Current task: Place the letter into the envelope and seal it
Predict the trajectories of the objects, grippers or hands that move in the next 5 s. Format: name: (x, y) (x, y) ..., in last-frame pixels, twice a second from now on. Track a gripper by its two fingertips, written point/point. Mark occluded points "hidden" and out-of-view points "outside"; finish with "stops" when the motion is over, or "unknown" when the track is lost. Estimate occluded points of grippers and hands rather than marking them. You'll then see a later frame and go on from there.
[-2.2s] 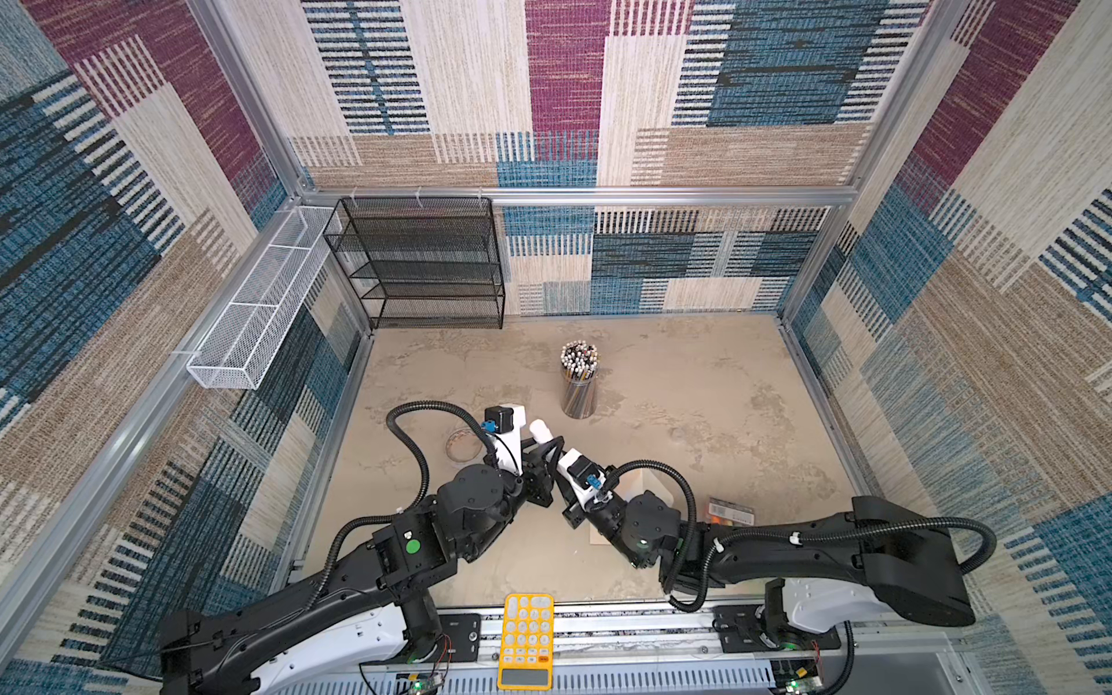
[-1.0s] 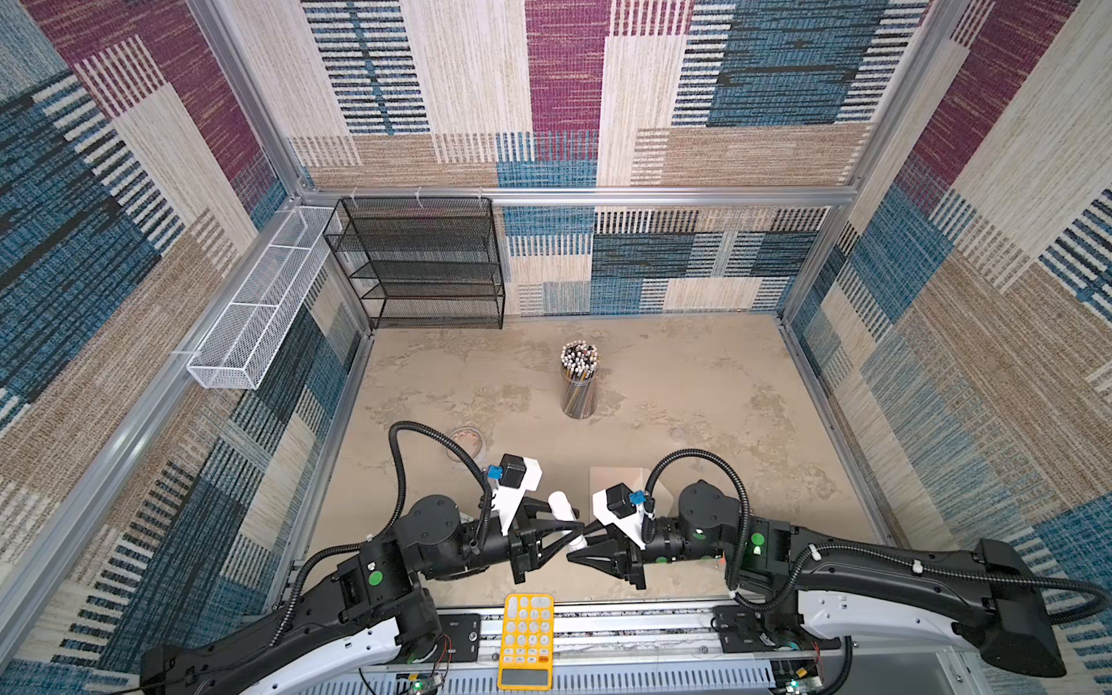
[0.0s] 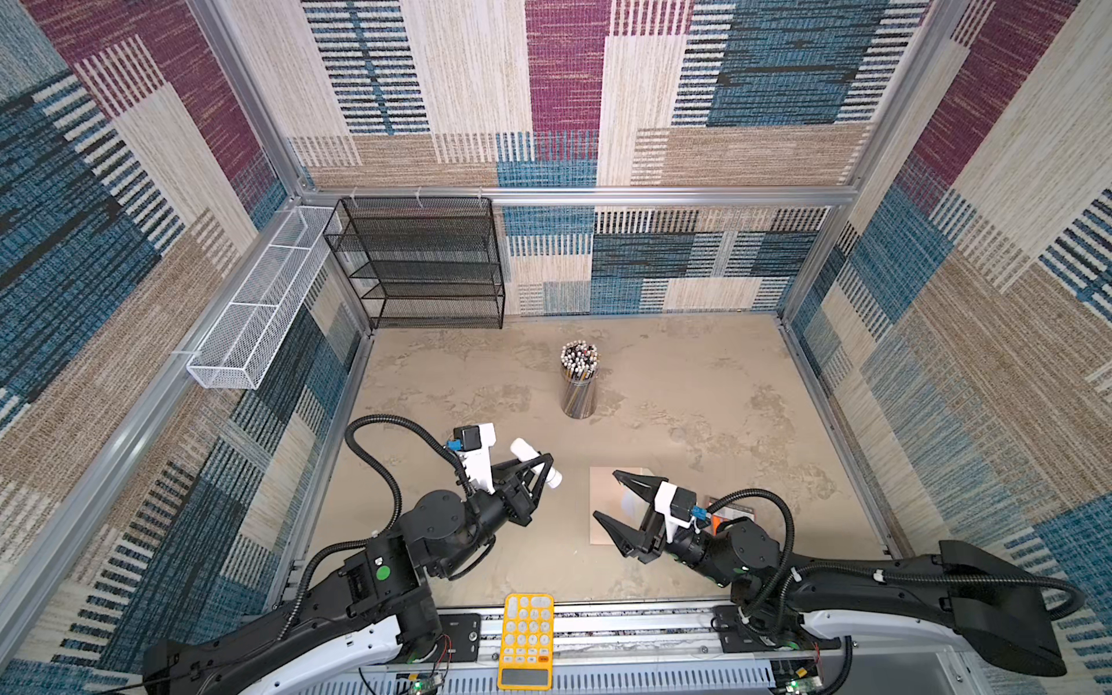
white glue stick: (537, 462) (563, 455) (570, 454) (578, 450) (595, 447) (619, 445) hidden hidden hidden hidden (624, 494)
robot's left gripper: (542, 456)/(551, 457) (569, 450)/(577, 449) (580, 454)/(587, 452) (584, 447)/(590, 445) (563, 451)/(579, 448) (522, 480)/(544, 477) (575, 503)/(575, 503) (601, 520)/(602, 520) stops
robot's right gripper: (595, 513)/(614, 475) (574, 492)/(595, 457) (567, 475)/(582, 454) (574, 455)/(580, 448) (600, 452)/(609, 443) (609, 461)/(620, 456) (622, 497)/(634, 492) stops

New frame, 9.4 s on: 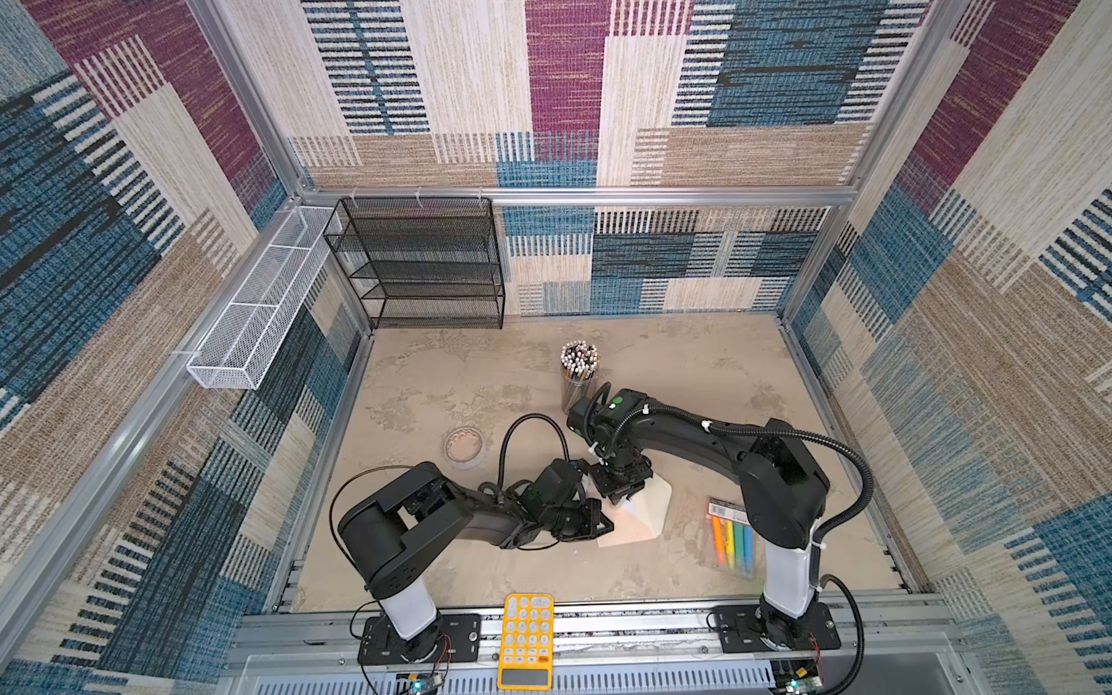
white glue stick: (620, 492) hidden hidden (639, 429) (655, 436) (631, 432) (615, 426) (609, 432) (607, 435) (611, 439) (581, 445)
robot's left gripper: (611, 531)/(612, 530) (612, 531)/(613, 531) (613, 531)/(613, 531) (609, 521)/(612, 520) (584, 491)/(601, 492) (576, 468)/(596, 473) (596, 441)/(617, 444) (598, 432)/(614, 434) (605, 427)/(616, 428) (609, 426)/(615, 426) (579, 428)/(587, 429)
robot's right gripper: (616, 500)/(626, 496) (615, 493)/(625, 489) (613, 462)/(624, 458) (629, 453)/(640, 450) (649, 437)/(659, 435) (626, 436)/(633, 432) (612, 433)/(619, 427) (607, 439)/(613, 432) (604, 444)/(610, 436) (606, 445)/(613, 437) (618, 460)/(635, 441)

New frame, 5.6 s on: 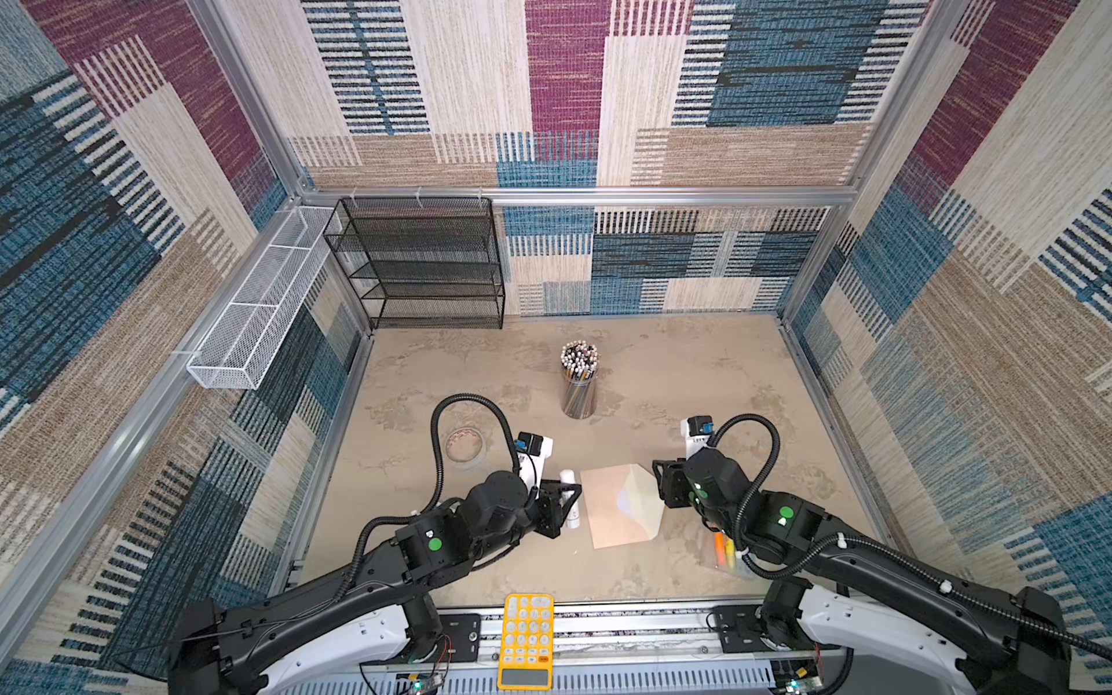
white glue stick: (570, 499) (570, 518) (576, 519) (587, 513) (601, 511) (603, 513) (603, 513) (601, 514) (598, 514) (576, 515) (542, 519)
robot's left gripper: (570, 485)/(579, 488) (571, 504)/(580, 506) (576, 507)/(585, 509) (583, 506)/(592, 506) (600, 506)/(609, 505) (601, 509)/(610, 506) (601, 509)/(609, 507) (599, 510)/(607, 508) (599, 511)/(607, 509) (591, 498)/(599, 496) (534, 499)/(542, 497)
robot's right gripper: (655, 463)/(678, 462) (682, 471)/(694, 473) (680, 483)/(682, 483) (670, 489)/(671, 489) (664, 488)/(666, 488) (654, 485)/(655, 485) (637, 495)/(638, 495) (627, 497)/(628, 497) (618, 505)/(619, 505) stops

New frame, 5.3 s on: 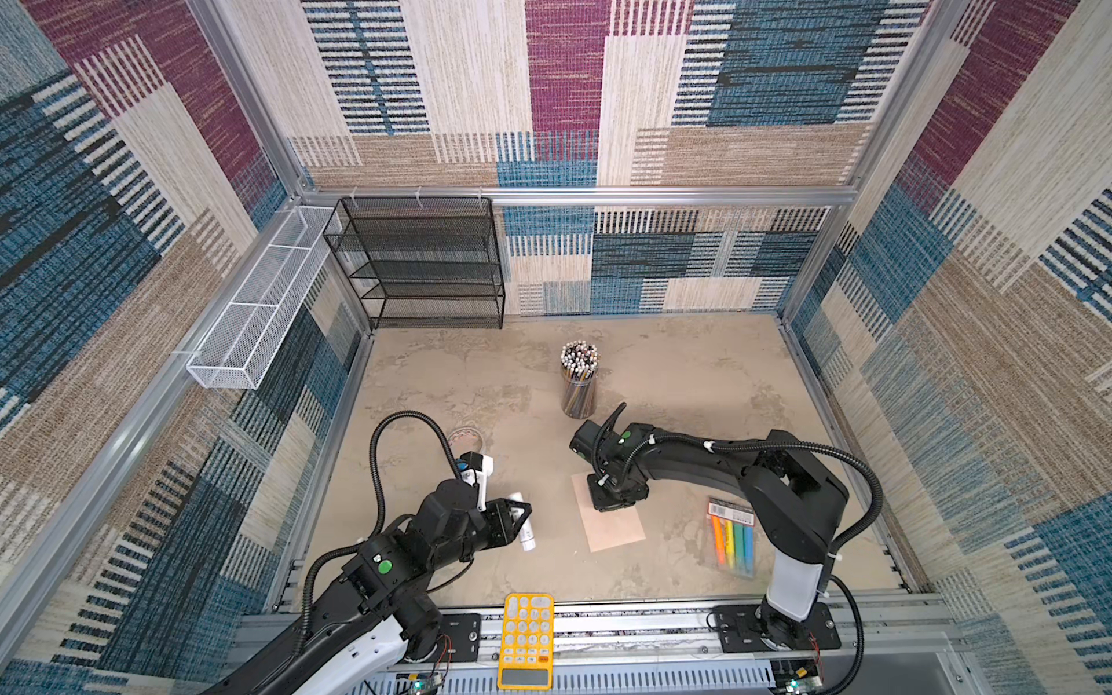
white glue stick: (521, 521) (518, 523) (519, 524) (521, 526) (524, 528) (526, 527) (526, 526) (526, 526) (533, 522) (566, 500) (600, 479)
robot's left gripper: (521, 511)/(529, 509) (517, 513)/(525, 511) (517, 514)/(525, 512) (518, 515)/(527, 513) (522, 517)/(531, 515) (525, 516)/(533, 513) (525, 516)/(533, 513) (524, 516)/(533, 514) (524, 516)/(533, 514) (539, 507)/(548, 505) (597, 467)/(606, 469)
robot's right gripper: (609, 510)/(616, 509) (602, 511)/(616, 508) (590, 507)/(613, 502) (602, 495)/(611, 493) (614, 505)/(618, 504) (613, 511)/(619, 509) (612, 512)/(620, 510) (607, 513)/(619, 510) (595, 483)/(617, 478) (637, 480)/(651, 467) (630, 502)/(640, 485)

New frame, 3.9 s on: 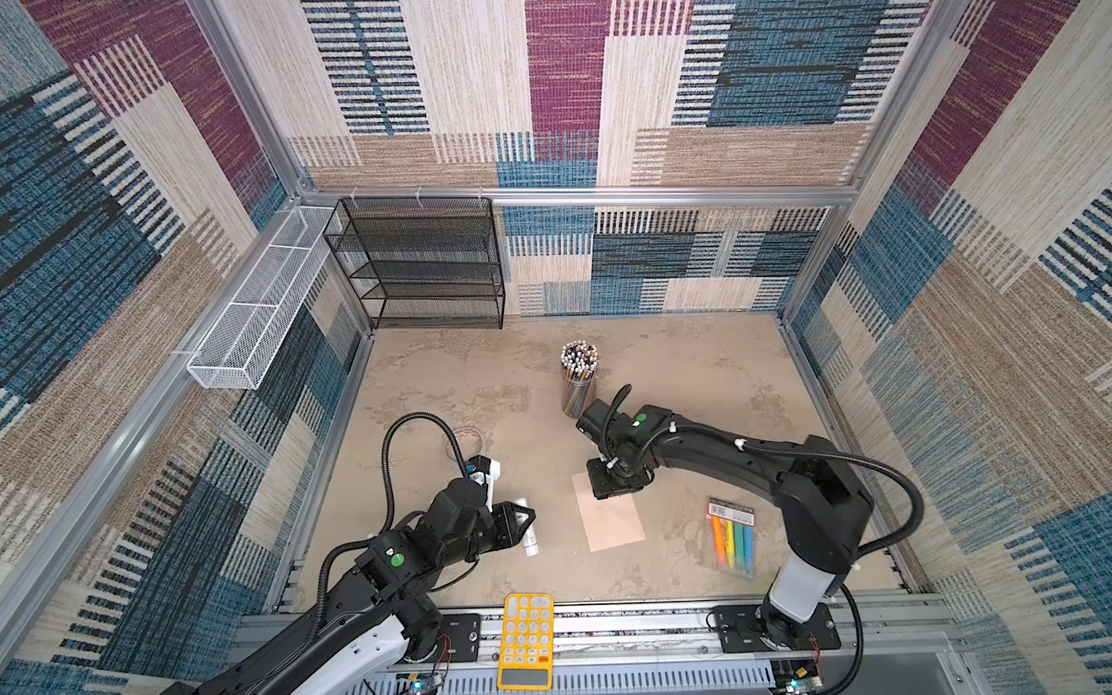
white glue stick: (526, 526) (560, 505) (593, 483) (612, 472) (622, 468) (624, 465) (618, 464) (609, 463) (596, 460) (579, 459) (556, 467)
robot's left gripper: (524, 516)/(533, 514) (532, 513)/(541, 510) (583, 475)/(592, 477) (625, 446)/(632, 451) (632, 449)/(638, 455) (630, 451)/(636, 457) (626, 450)/(632, 456) (609, 452)/(616, 457) (595, 449)/(603, 453) (577, 448)/(586, 450) (556, 454)/(565, 458)
robot's right gripper: (595, 494)/(615, 490) (626, 469)/(644, 460) (636, 495)/(646, 478) (632, 521)/(636, 492) (629, 509)/(632, 483) (624, 499)/(626, 485) (621, 495)/(622, 485) (609, 494)/(613, 485) (594, 492)/(602, 483) (578, 489)/(589, 480) (588, 498)/(612, 475)

